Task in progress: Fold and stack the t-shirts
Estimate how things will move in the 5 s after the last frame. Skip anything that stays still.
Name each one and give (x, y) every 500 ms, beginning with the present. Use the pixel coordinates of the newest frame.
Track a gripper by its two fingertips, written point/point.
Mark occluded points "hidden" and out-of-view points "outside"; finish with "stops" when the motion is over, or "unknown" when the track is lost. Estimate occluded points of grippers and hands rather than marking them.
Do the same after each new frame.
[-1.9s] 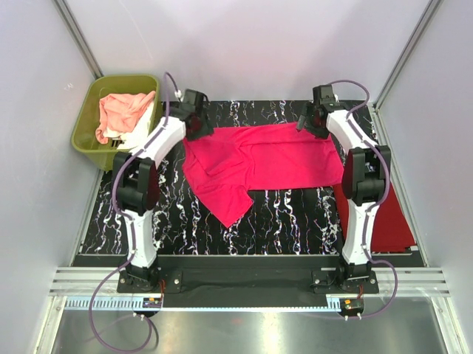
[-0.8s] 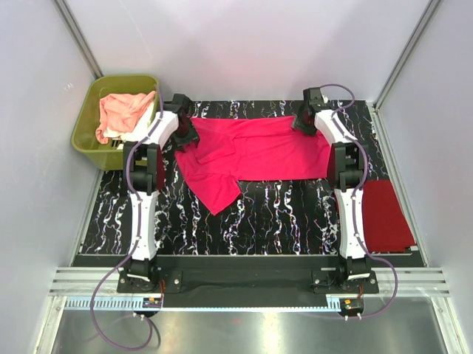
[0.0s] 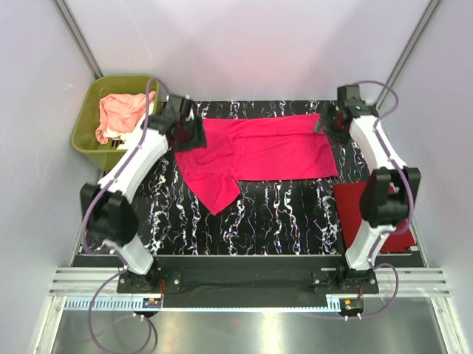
bright pink t-shirt: (248, 155) (248, 155) (248, 155) (248, 155) (248, 155) (248, 155) (247, 157) (246, 161) (249, 154) (252, 147) (253, 144)
robot's left gripper: (190, 149)/(205, 146) (190, 202)/(202, 196) (194, 203)/(203, 197) (198, 195)/(201, 193) (196, 195)/(196, 195) (196, 197)/(196, 197) (196, 198)/(196, 198) (196, 202)/(196, 202) (197, 164)/(197, 164) (194, 141)/(194, 141) (193, 135)/(193, 135)
robot's right gripper: (315, 135)/(332, 142) (315, 173)/(327, 180) (322, 167)/(332, 174) (326, 167)/(338, 175) (331, 173)/(340, 180) (331, 174)/(338, 180) (333, 176)/(333, 176) (333, 181)/(333, 181) (334, 156)/(334, 156) (331, 149)/(331, 149) (328, 144)/(328, 144)

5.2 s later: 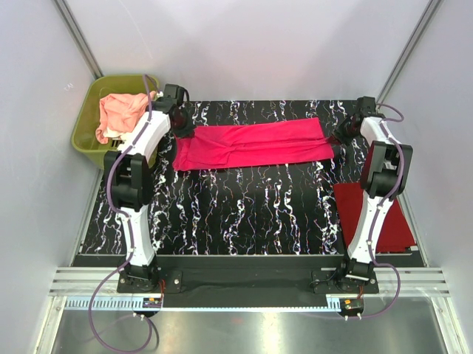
bright pink t-shirt: (253, 144) (253, 143) (253, 143) (253, 143) (253, 143) (253, 144) (252, 150) (252, 157) stops
robot's left gripper: (192, 136)/(192, 136) (194, 134)/(194, 134) (195, 126)/(195, 126) (187, 131)/(195, 128) (184, 144)/(185, 144) (180, 160)/(180, 160) (178, 170)/(178, 170) (173, 177)/(182, 175) (189, 156)/(192, 155) (205, 155)/(206, 154) (214, 158)/(215, 157)
robot's right gripper: (328, 142)/(328, 142) (326, 138)/(327, 139) (328, 132)/(333, 137) (330, 135)/(336, 141) (326, 146)/(329, 149) (323, 151)/(323, 151) (327, 161)/(327, 162) (329, 166)/(334, 169) (249, 159)/(254, 163) (237, 163)/(237, 163) (235, 164)/(235, 164)

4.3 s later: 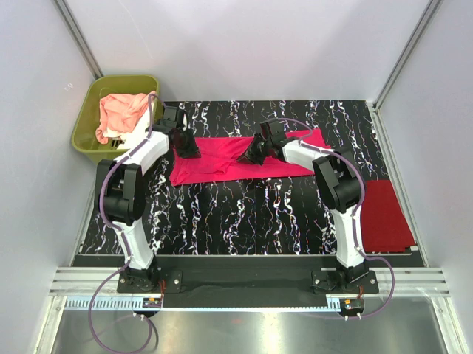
robot's left gripper: (199, 156)/(200, 156) (212, 157)/(213, 156) (216, 159)/(218, 158) (221, 152)/(224, 151) (228, 168)/(230, 167) (227, 170)/(229, 169) (224, 171)/(228, 170) (203, 156)/(220, 149) (198, 169)/(214, 158) (199, 163)/(215, 149) (197, 166)/(214, 152)
robot's right gripper: (238, 161)/(238, 161) (236, 166)/(236, 166) (233, 159)/(233, 159) (235, 161)/(235, 161) (273, 151)/(277, 153) (306, 156)/(306, 156) (310, 149)/(313, 150) (300, 142)/(317, 147) (266, 147)/(284, 140) (266, 158)/(278, 145) (268, 163)/(277, 149)

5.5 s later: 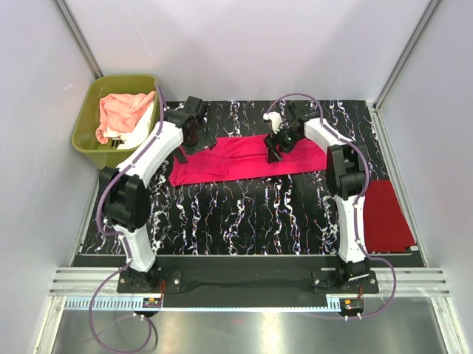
bright pink t-shirt: (253, 156) (254, 167) (256, 177) (259, 183) (257, 176) (251, 168) (248, 168) (248, 173) (250, 183) stops
robot's left gripper: (187, 161)/(209, 149) (185, 157)/(208, 147) (190, 170)/(211, 162) (198, 174)/(218, 165) (200, 159)/(219, 153) (193, 134)/(212, 127) (206, 110)/(229, 104) (200, 131)/(225, 126) (202, 140)/(225, 133) (214, 152)/(232, 148) (225, 147)/(236, 141)
robot's right gripper: (269, 163)/(278, 152) (262, 177)/(278, 169) (264, 201)/(285, 200) (257, 180)/(281, 178) (265, 177)/(288, 175) (266, 182)/(288, 178) (265, 192)/(285, 184) (269, 196)/(290, 192) (251, 221)/(274, 220) (274, 180)/(298, 185) (277, 184)/(301, 187)

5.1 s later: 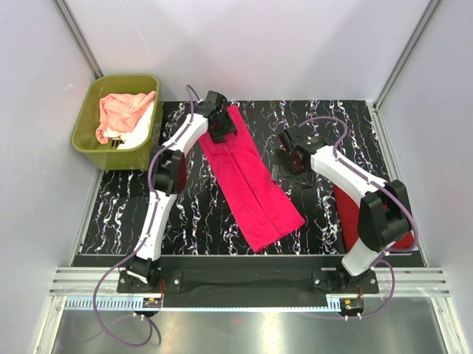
bright pink t-shirt: (248, 181) (246, 171) (245, 170) (245, 170) (235, 173) (230, 176) stops
robot's left gripper: (224, 141)/(235, 135) (226, 132)/(240, 123) (216, 102)/(236, 93) (198, 163)/(219, 155) (186, 175)/(207, 168) (186, 211)/(205, 204) (195, 247)/(209, 237) (201, 246)/(211, 237) (207, 246)/(213, 239) (210, 245)/(212, 243) (210, 244)/(210, 244)
robot's right gripper: (277, 183)/(301, 188) (265, 186)/(287, 189) (262, 197)/(283, 197) (251, 203)/(271, 203) (226, 212)/(247, 216) (223, 200)/(247, 201) (264, 228)/(271, 230) (259, 226)/(268, 230) (261, 226)/(269, 230) (260, 229)/(268, 232) (266, 237)/(266, 237)

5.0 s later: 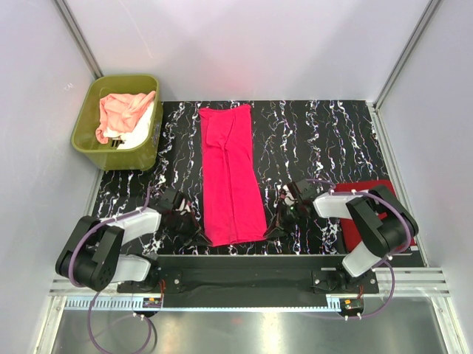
bright pink t-shirt: (231, 177) (231, 177) (230, 167) (230, 156) (229, 153) (229, 151) (229, 150) (229, 150) (229, 150) (229, 148) (228, 145)
robot's left gripper: (210, 244)/(210, 244) (208, 244)/(208, 244) (207, 212)/(207, 212) (207, 169)/(207, 169) (205, 158)/(205, 158) (204, 159)/(204, 159) (201, 157)/(206, 153) (189, 155)/(198, 149) (200, 174)/(206, 170) (201, 176)/(207, 173) (202, 178)/(207, 174)
robot's right gripper: (265, 236)/(265, 236) (267, 239)/(267, 239) (257, 203)/(257, 203) (255, 164)/(255, 164) (253, 156)/(253, 156) (252, 152)/(252, 152) (252, 151)/(252, 152) (257, 152)/(263, 154) (224, 168)/(225, 168) (224, 162)/(224, 162) (223, 148)/(224, 148)

